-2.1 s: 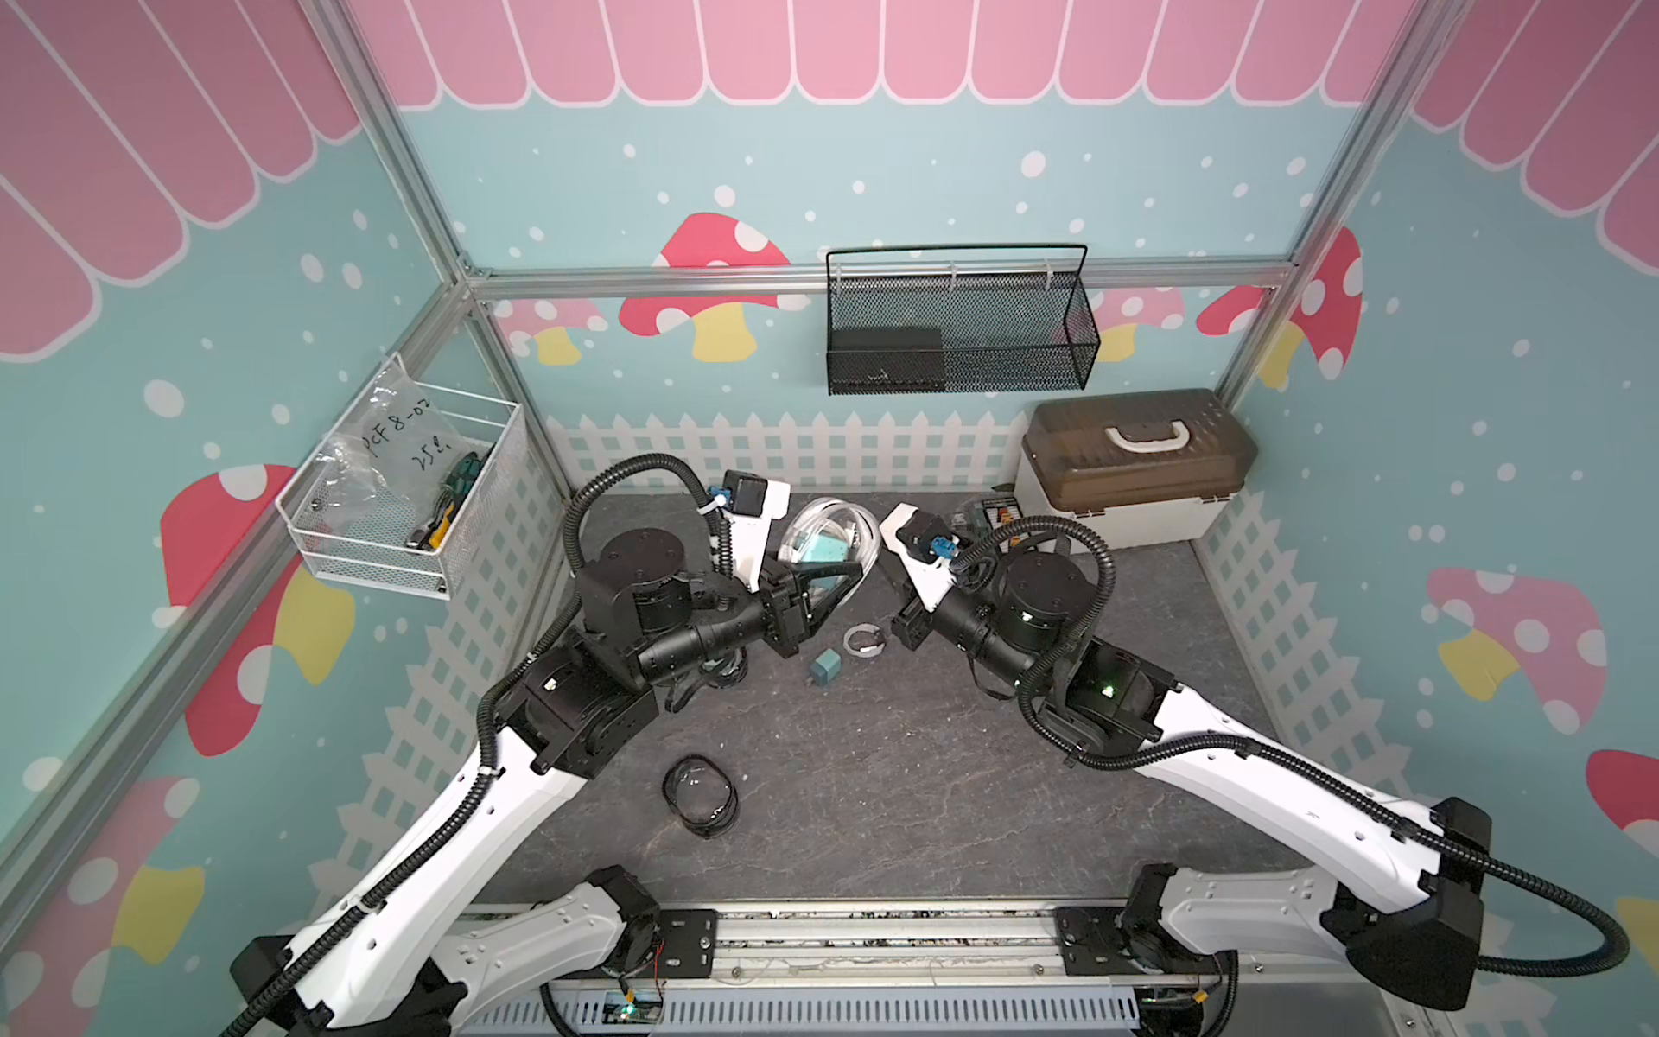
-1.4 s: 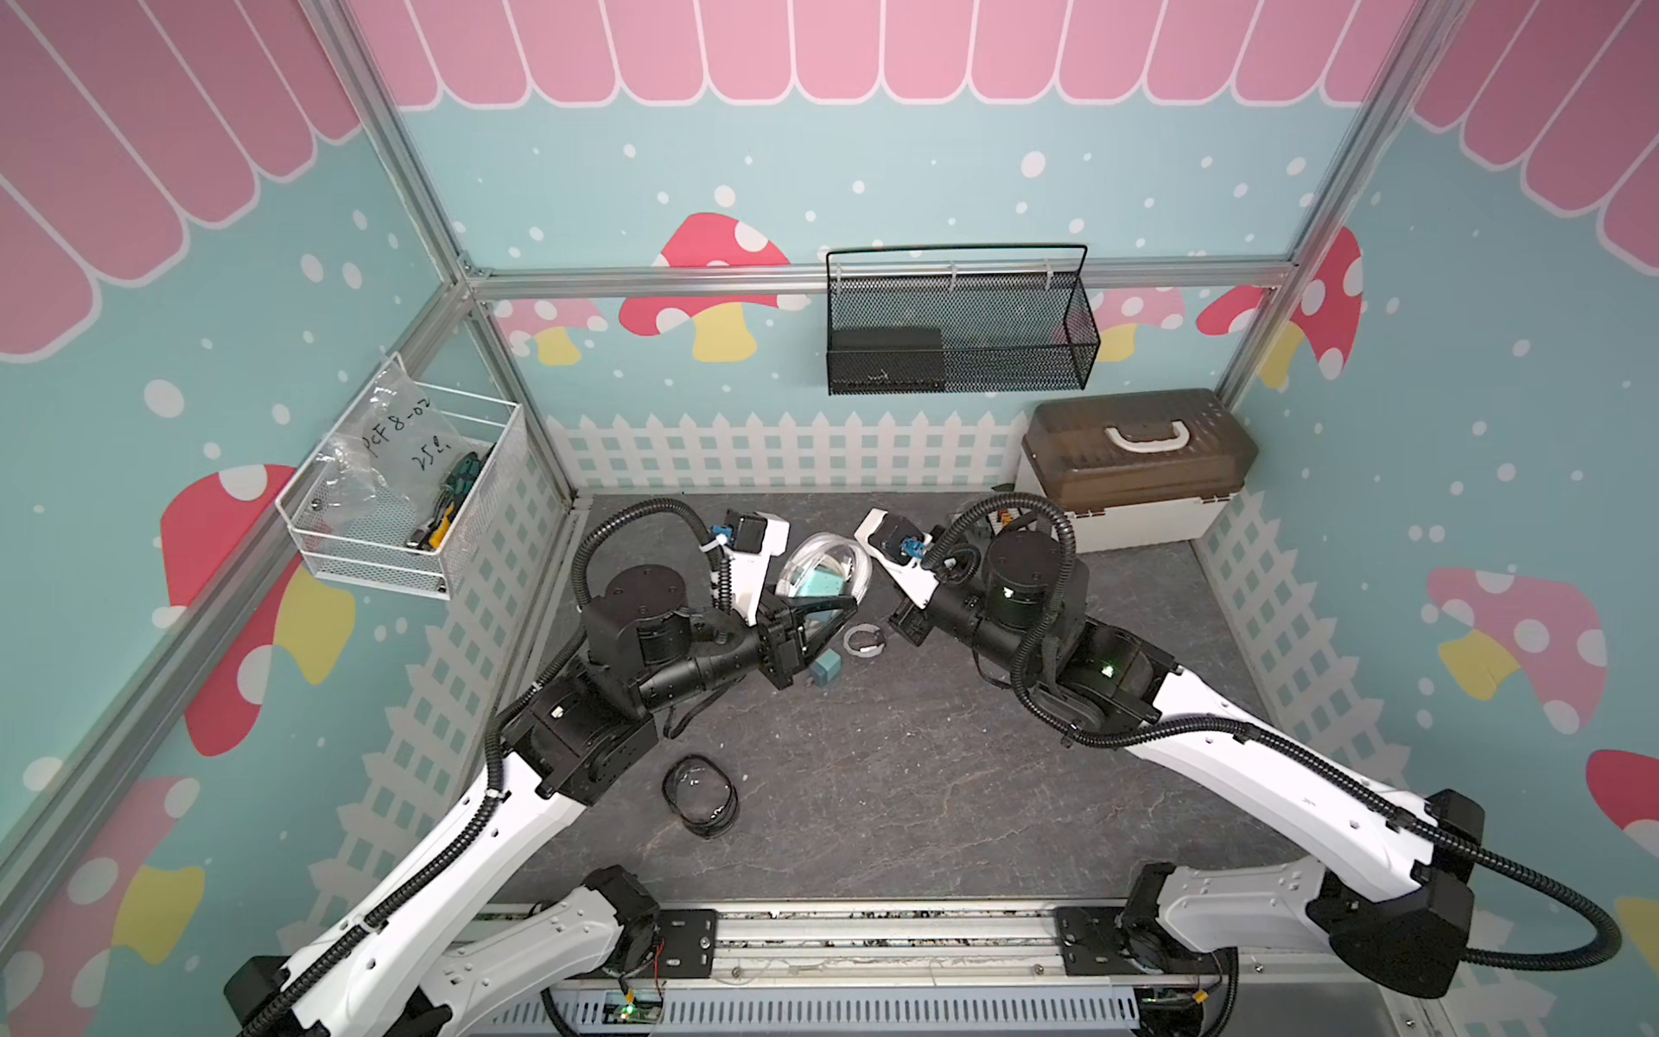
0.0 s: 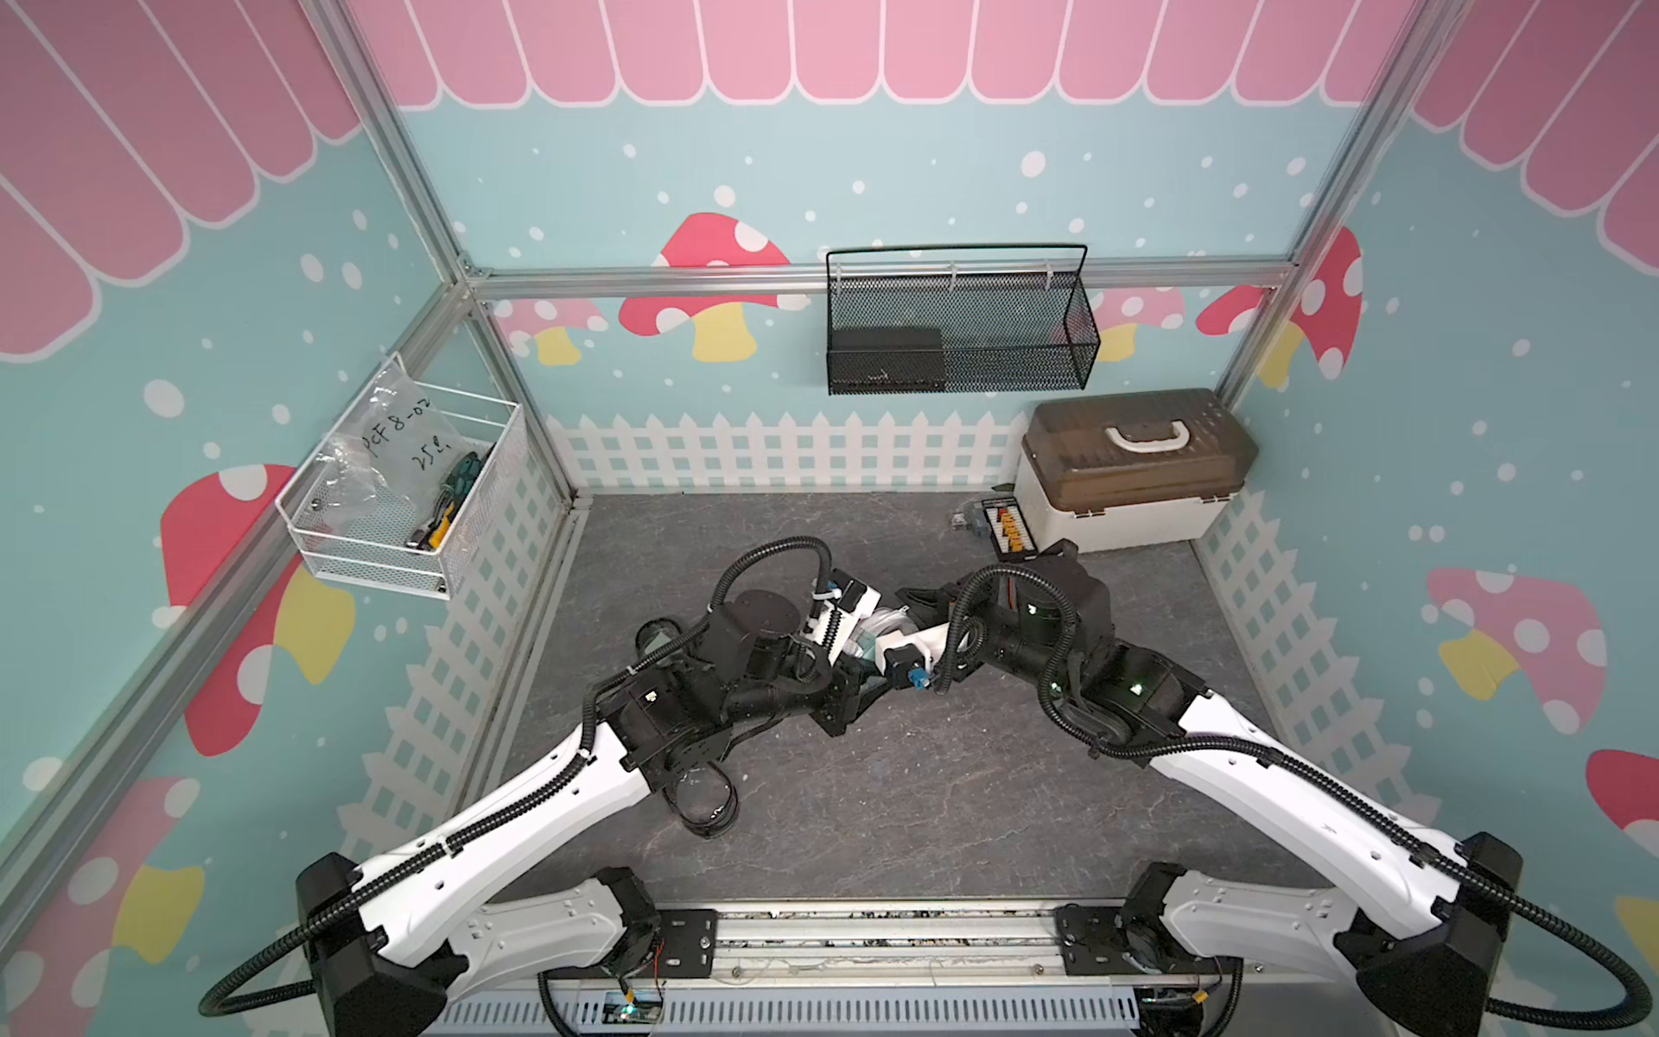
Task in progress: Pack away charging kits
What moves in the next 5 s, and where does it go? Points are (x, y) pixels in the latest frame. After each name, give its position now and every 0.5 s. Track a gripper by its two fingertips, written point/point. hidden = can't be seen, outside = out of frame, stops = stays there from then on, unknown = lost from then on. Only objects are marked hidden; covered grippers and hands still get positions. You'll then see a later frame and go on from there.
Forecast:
clear pouch with teal charger: (881, 635) (867, 618) (772, 563) (784, 590) (793, 609) stops
black oval zip pouch: (700, 793) (700, 793) (700, 793) (700, 793) (700, 793) (700, 793) (700, 793) (700, 793) (697, 796) (701, 790) (722, 763)
robot's left gripper: (882, 665)/(896, 676) (873, 648)/(889, 658) (780, 583)/(793, 576) (814, 580)/(825, 570) (745, 627)/(788, 586) (669, 752)/(719, 712) (672, 792)/(724, 762) (686, 777)/(728, 756) (694, 780)/(718, 768) (707, 773)/(708, 773) (705, 743)/(705, 743)
robot's right gripper: (900, 595)/(900, 594) (894, 591)/(896, 573) (909, 616)/(949, 567) (931, 617)/(996, 603) (922, 607)/(987, 606) (882, 615)/(932, 611) (879, 617)/(928, 613) (883, 616)/(930, 613) (878, 625)/(922, 622) (876, 627)/(917, 625) (870, 629)/(901, 627)

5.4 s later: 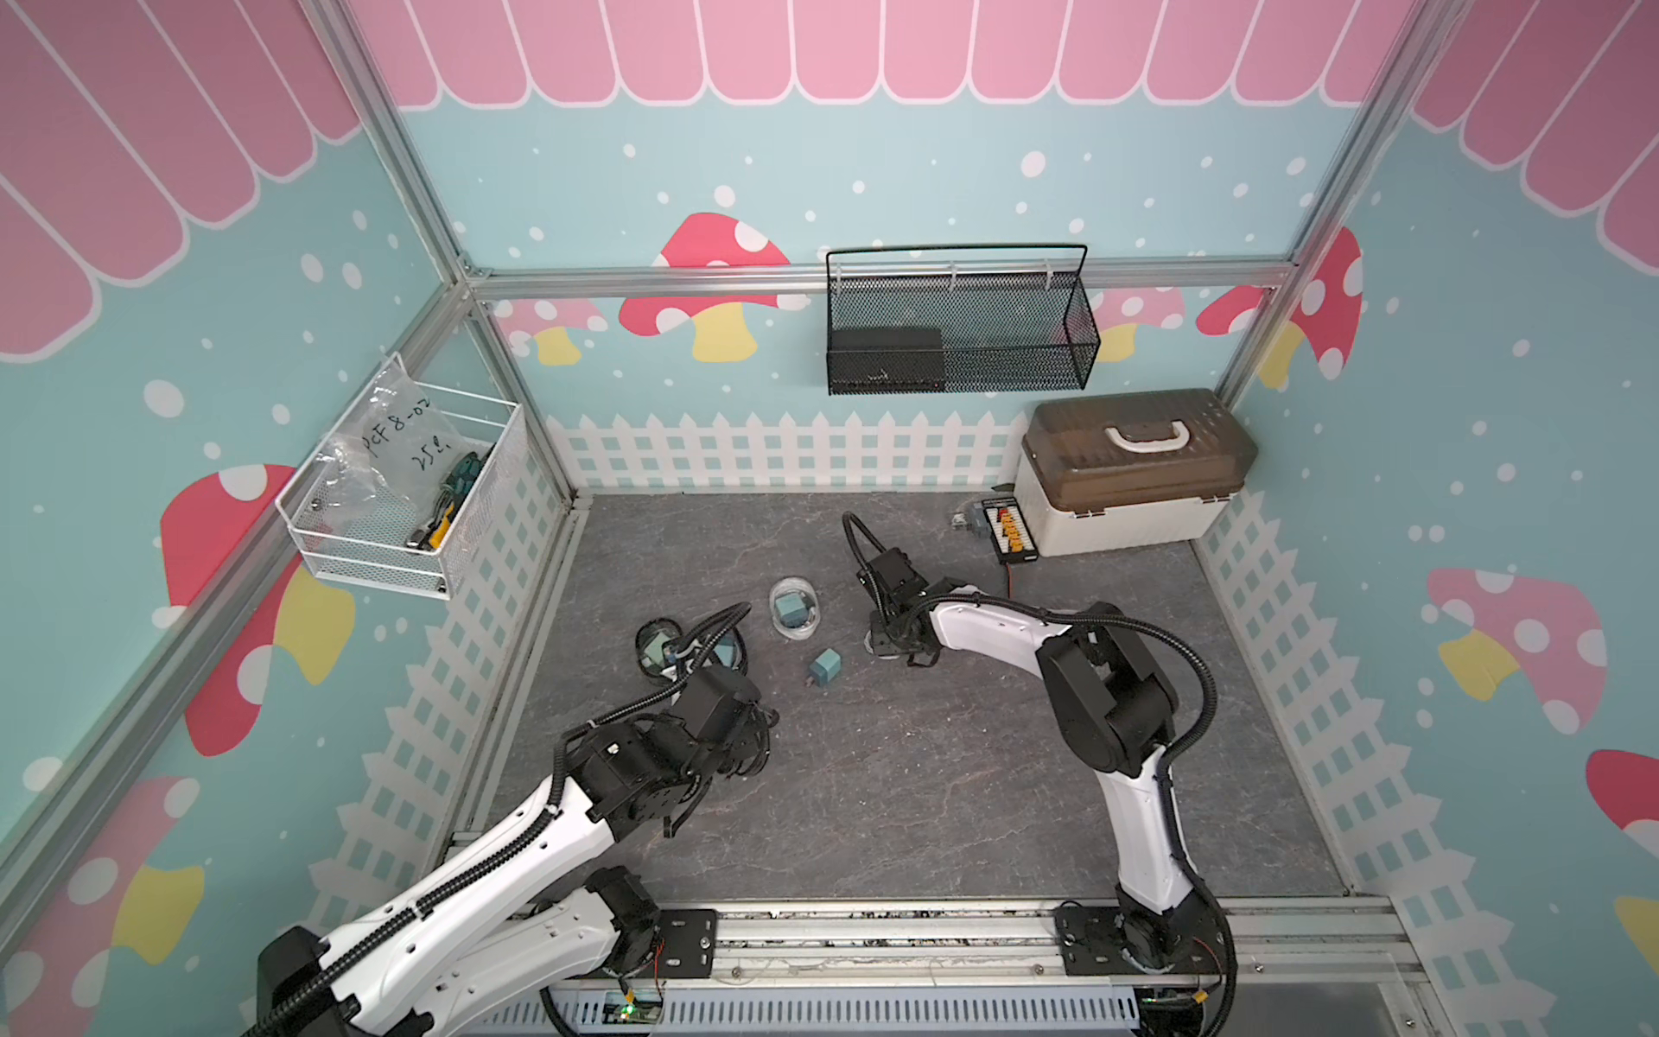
black oval zip pouch: (739, 741) (845, 710) (910, 697) (918, 703) (916, 702) (899, 694) (811, 698) (718, 728) (732, 737) (762, 728) (776, 722)
coiled white cable: (884, 643) (924, 683) (938, 703) (928, 703) (920, 703) (902, 696) (814, 700) (721, 730) (734, 739) (765, 731) (778, 725)
teal charger block: (824, 666) hidden hidden (824, 666) (824, 666) (824, 666) hidden (829, 667) (855, 664) stops
robot's left gripper: (731, 716)/(731, 716) (882, 680)/(882, 680) (922, 675)/(922, 676) (931, 692)/(931, 692) (929, 691)/(929, 691) (915, 685)/(915, 685) (813, 666)/(813, 665) (684, 717)/(684, 717) (718, 714)/(719, 714) (752, 705)/(752, 705) (762, 701)/(762, 701)
robot's right gripper: (896, 635)/(901, 635) (960, 673)/(965, 672) (952, 693)/(956, 692) (949, 689)/(954, 689) (940, 691)/(945, 691) (922, 686)/(940, 686) (899, 645)/(943, 646) (804, 651)/(849, 645) (869, 677)/(888, 675) (850, 663)/(887, 655) (847, 661)/(873, 652)

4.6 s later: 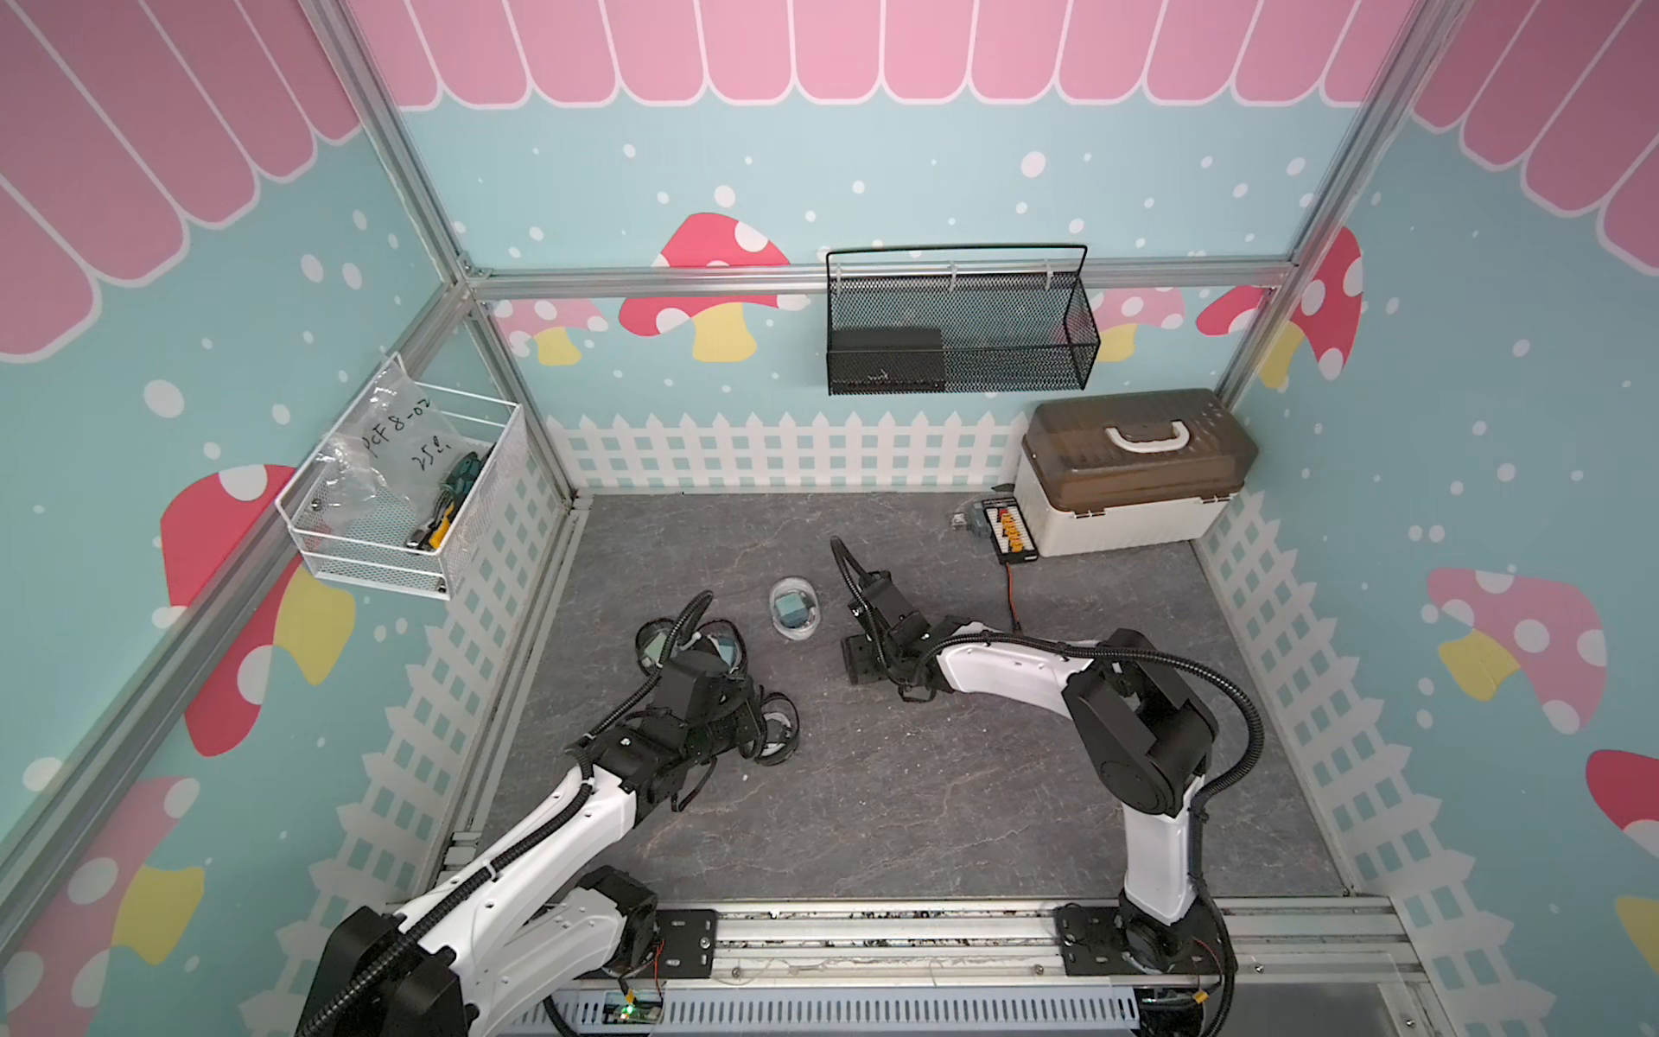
black oval zip pouch: (770, 726) (778, 721) (813, 710) (875, 687) stops
coiled white cable: (772, 728) (780, 723) (815, 712) (874, 690) hidden hidden hidden hidden hidden hidden hidden
teal charger block: (858, 658) (861, 661) (879, 676) (882, 683) (886, 688) (890, 693) (887, 694) stops
robot's left gripper: (755, 705)/(755, 705) (763, 700)/(763, 700) (801, 697)/(801, 697) (870, 669)/(870, 669) (889, 651)/(889, 651) (887, 665)/(887, 665) (888, 683)/(889, 683) (848, 676)/(888, 662) (841, 705)/(883, 693) (848, 699)/(889, 687) (834, 693)/(879, 681)
robot's right gripper: (847, 657)/(887, 648) (851, 662)/(871, 656) (872, 675)/(884, 673) (872, 671)/(882, 672) (880, 663)/(891, 666) (887, 659)/(910, 664) (921, 659)/(949, 665) (921, 669)/(944, 672) (888, 682)/(908, 683) (905, 670)/(926, 672) (890, 665)/(917, 666)

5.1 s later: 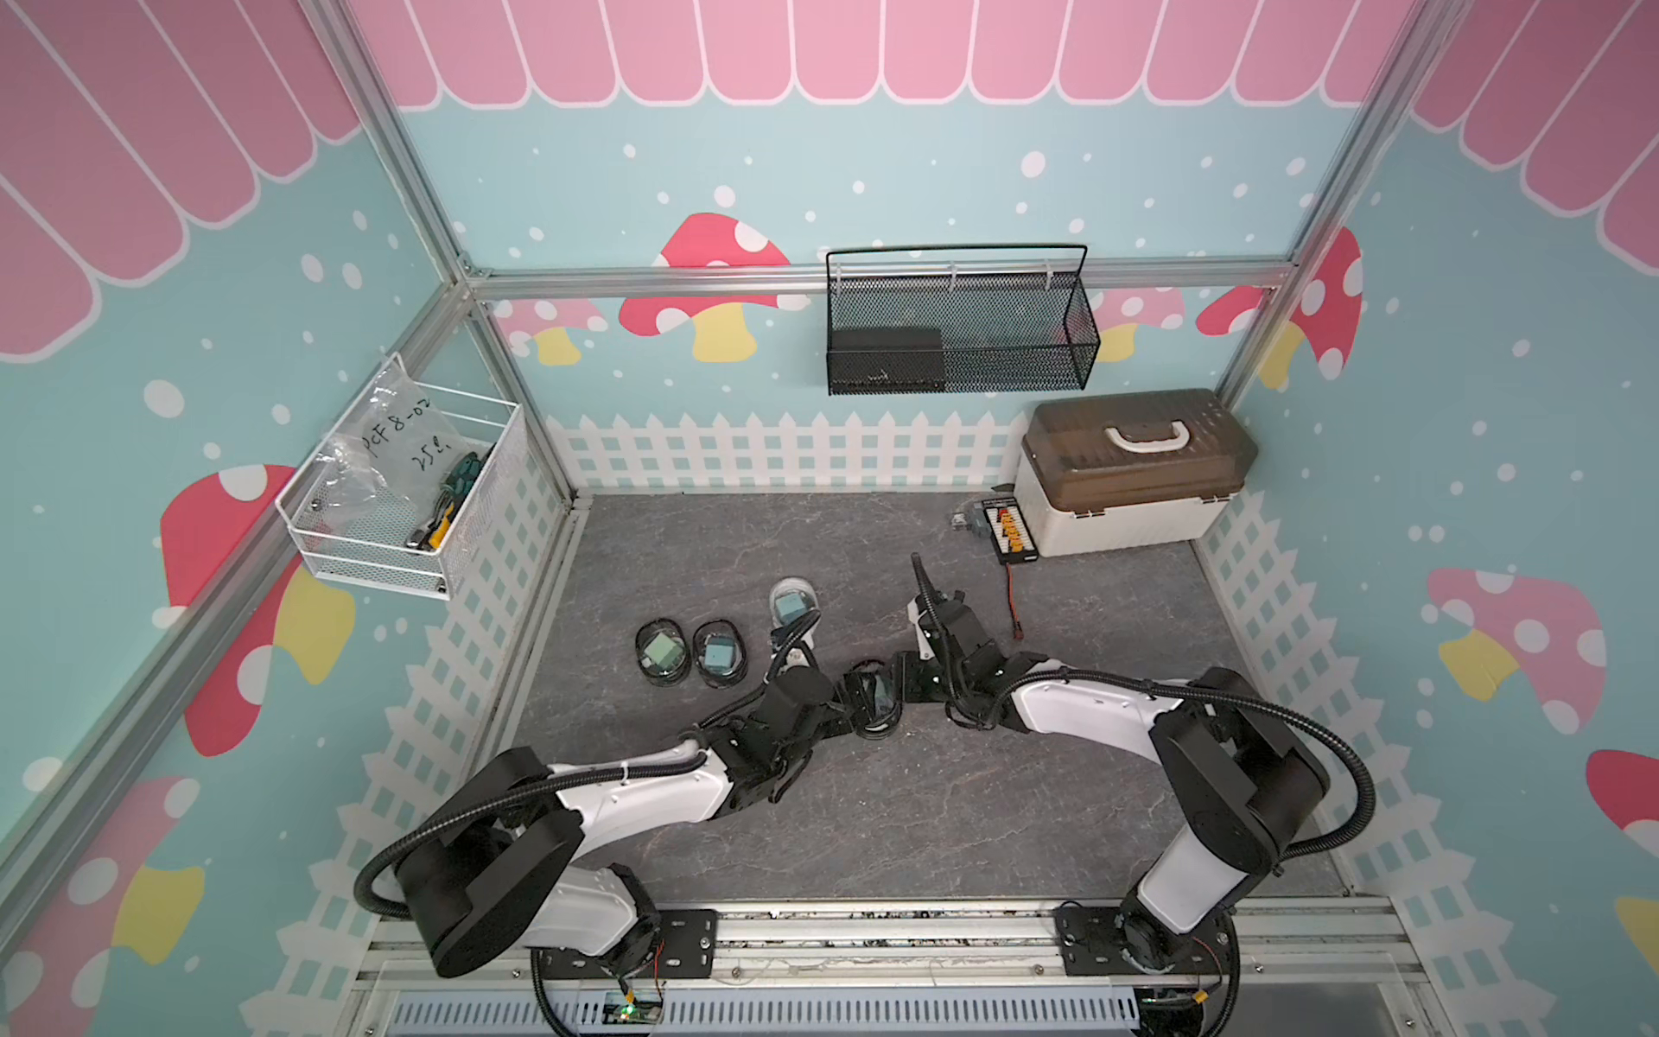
black oval zip pouch: (874, 695) (874, 695) (876, 695) (878, 693) (881, 688) (881, 687) (881, 687) (872, 673) (841, 617) (818, 606) (824, 600)
teal charger block: (874, 692) (874, 692) (876, 692) (878, 690) (881, 688) (881, 687) (881, 687) (875, 670) (843, 617) (820, 611) (824, 608)
robot's left gripper: (822, 691)/(873, 678) (805, 698)/(857, 684) (839, 698)/(880, 682) (864, 690)/(892, 676) (881, 682)/(902, 670) (876, 683)/(902, 671) (888, 678)/(901, 673) (878, 674)/(893, 668) (820, 569)/(835, 575) (827, 565)/(843, 580) (833, 559)/(850, 575)
robot's right gripper: (884, 672)/(909, 672) (896, 690)/(905, 690) (895, 690)/(897, 690) (895, 690)/(896, 690) (896, 689)/(898, 689) (897, 689)/(898, 689) (899, 688)/(900, 688) (898, 660)/(918, 658) (861, 674)/(888, 651) (803, 693)/(831, 660) (790, 675)/(817, 646)

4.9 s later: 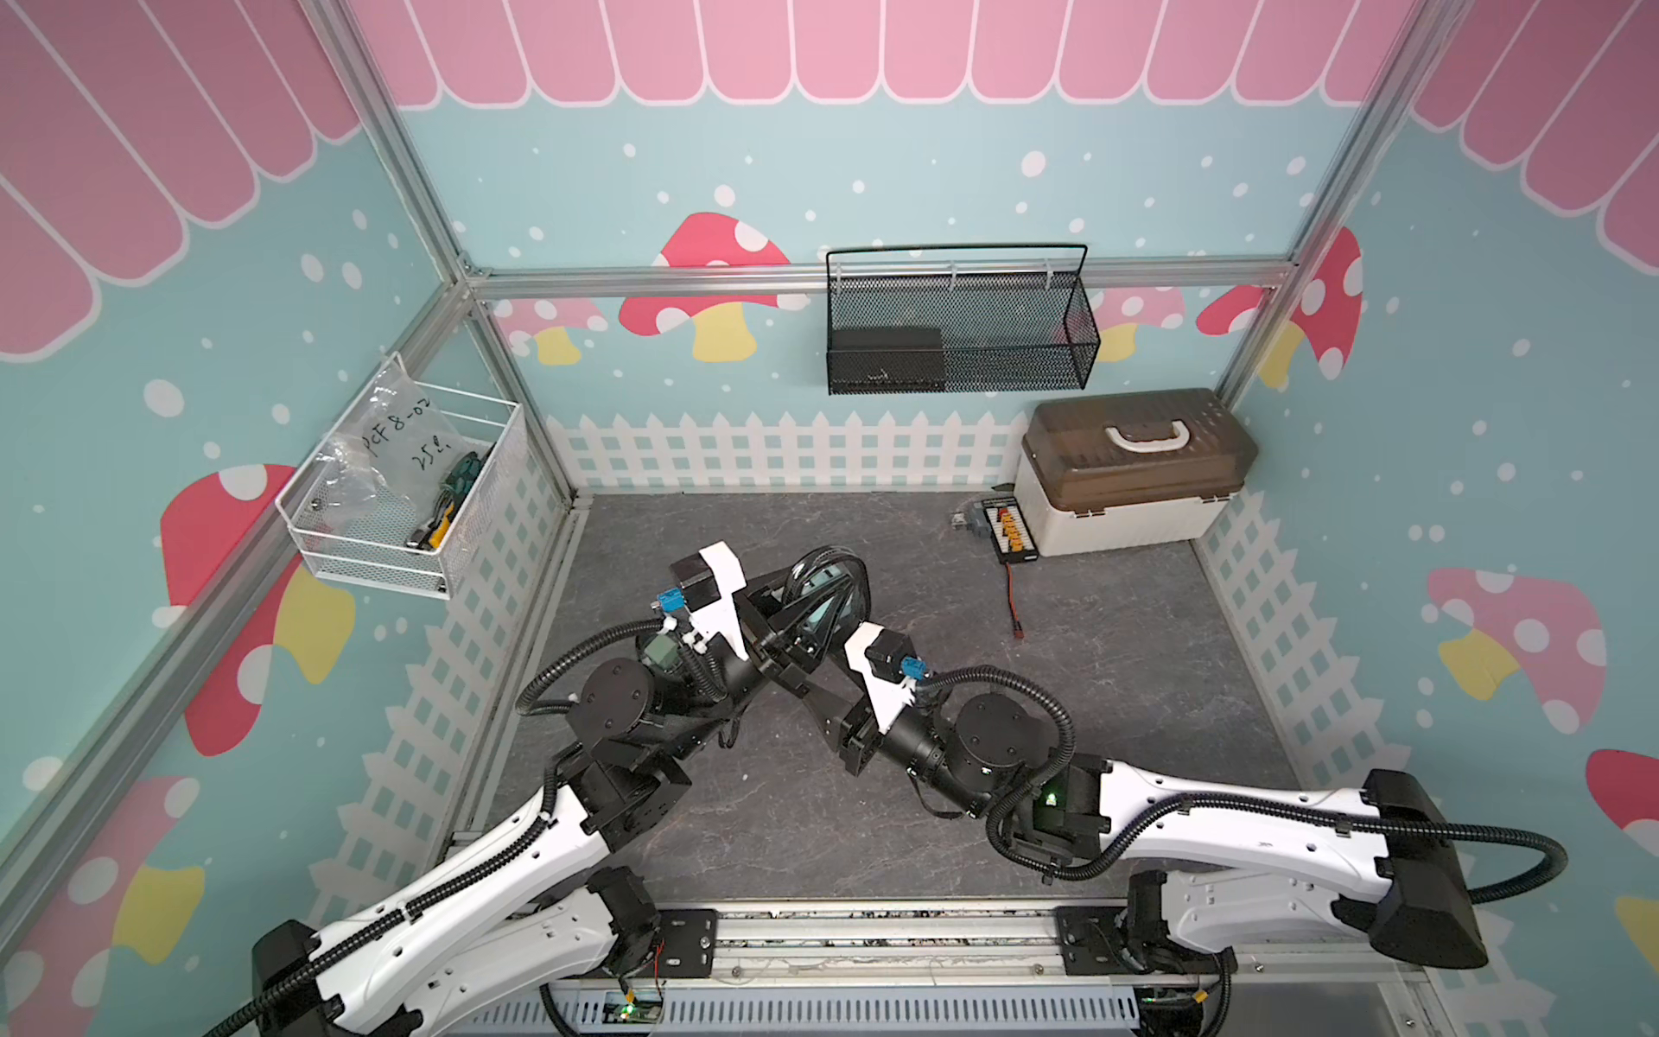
black oval zip pouch: (824, 601) (824, 596) (819, 602) (806, 613) (802, 626) (812, 643) (830, 651) (850, 627) (850, 593) stops
teal charger block: (824, 609) (822, 604) (816, 608) (803, 615) (797, 626) (808, 645) (827, 651) (848, 629) (850, 588) stops
robot's left gripper: (832, 561)/(849, 577) (829, 556)/(846, 571) (820, 556)/(838, 570) (807, 575)/(823, 588) (793, 585)/(807, 597) (818, 609)/(830, 621) (845, 618)/(856, 634) (868, 593)/(882, 616) (865, 570)/(879, 600) (857, 561)/(862, 568) (857, 567)/(866, 577)
robot's right gripper: (790, 677)/(817, 647) (794, 656)/(813, 639) (801, 641)/(803, 639) (834, 640)/(835, 639) (840, 636)/(842, 635) (850, 616)/(851, 615) (851, 594)/(852, 592) (875, 577)/(877, 576) (884, 546)/(886, 546) stops

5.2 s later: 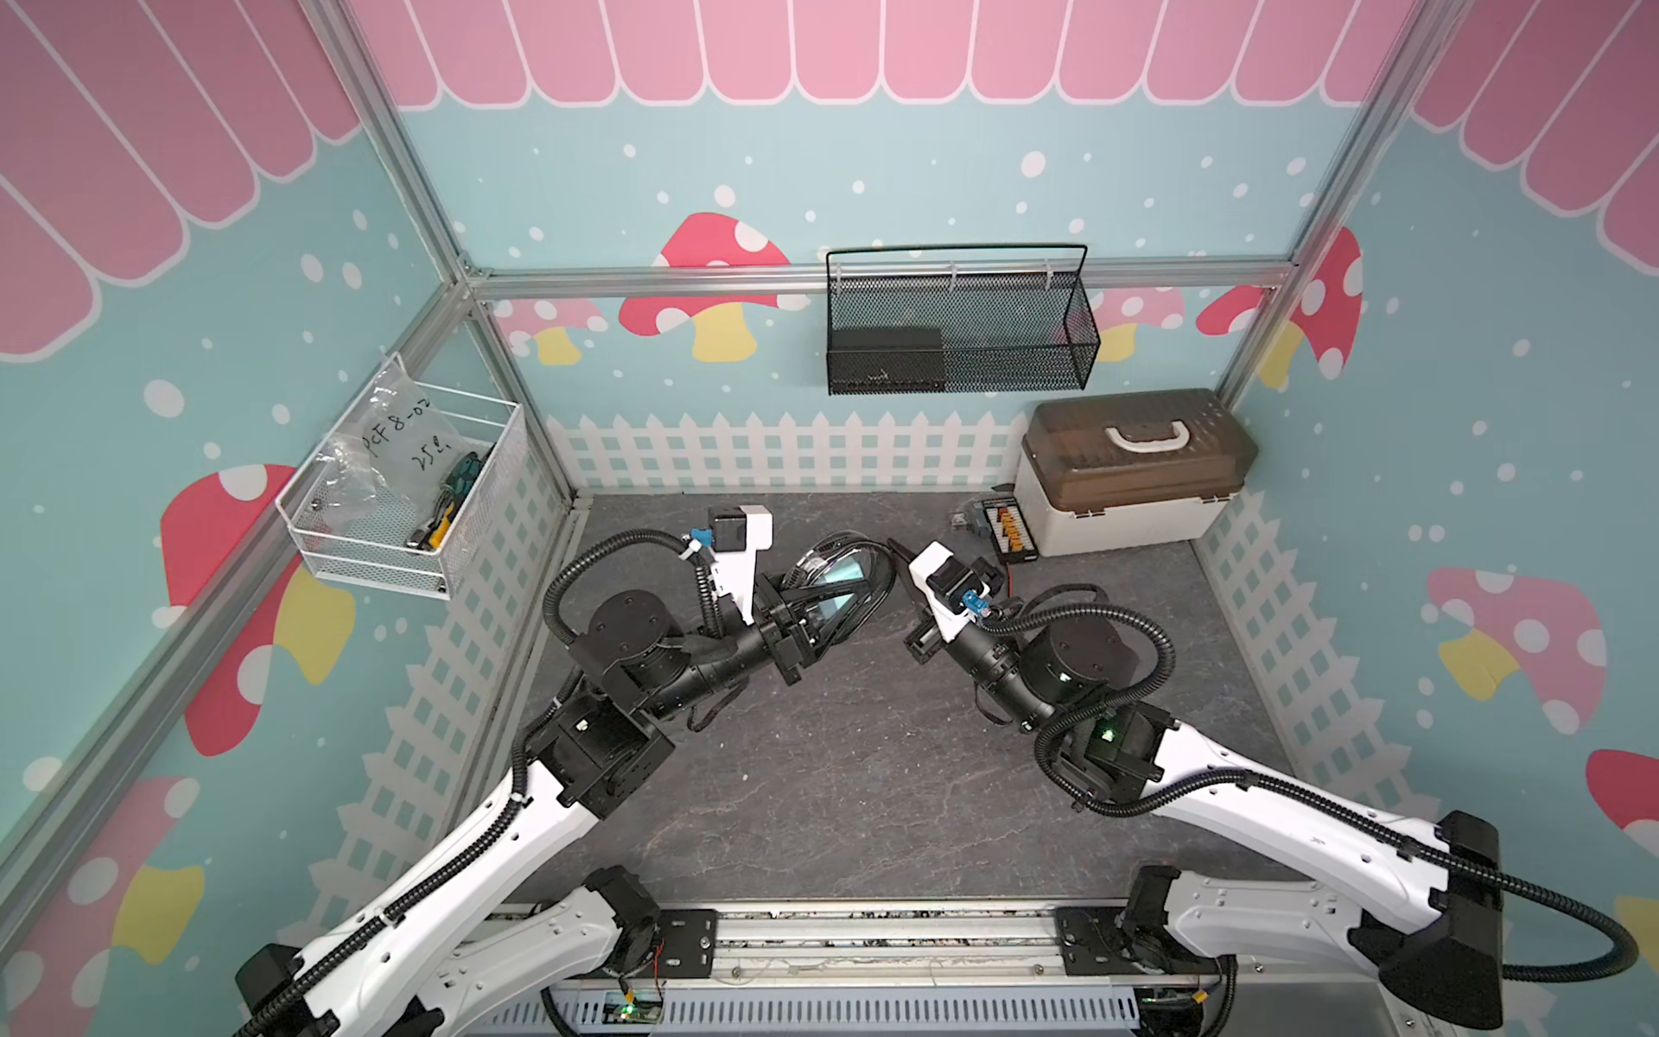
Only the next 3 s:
black oval zip pouch: (840, 588) (849, 607) (859, 627) (868, 648) (868, 681) stops
teal charger block: (837, 586) (848, 606) (860, 628) (871, 650) (868, 681) stops
robot's left gripper: (854, 574)/(866, 585) (850, 607)/(862, 618) (867, 642)/(880, 652) (876, 638)/(891, 644) (870, 686)/(897, 670) (761, 688)/(806, 647) (582, 664)/(637, 627)
robot's right gripper: (885, 546)/(887, 544) (884, 572)/(885, 570) (885, 595)/(885, 593) (877, 591)/(892, 554) (987, 558)/(1059, 539) (1067, 648)/(1130, 644) (1092, 625)/(1160, 632)

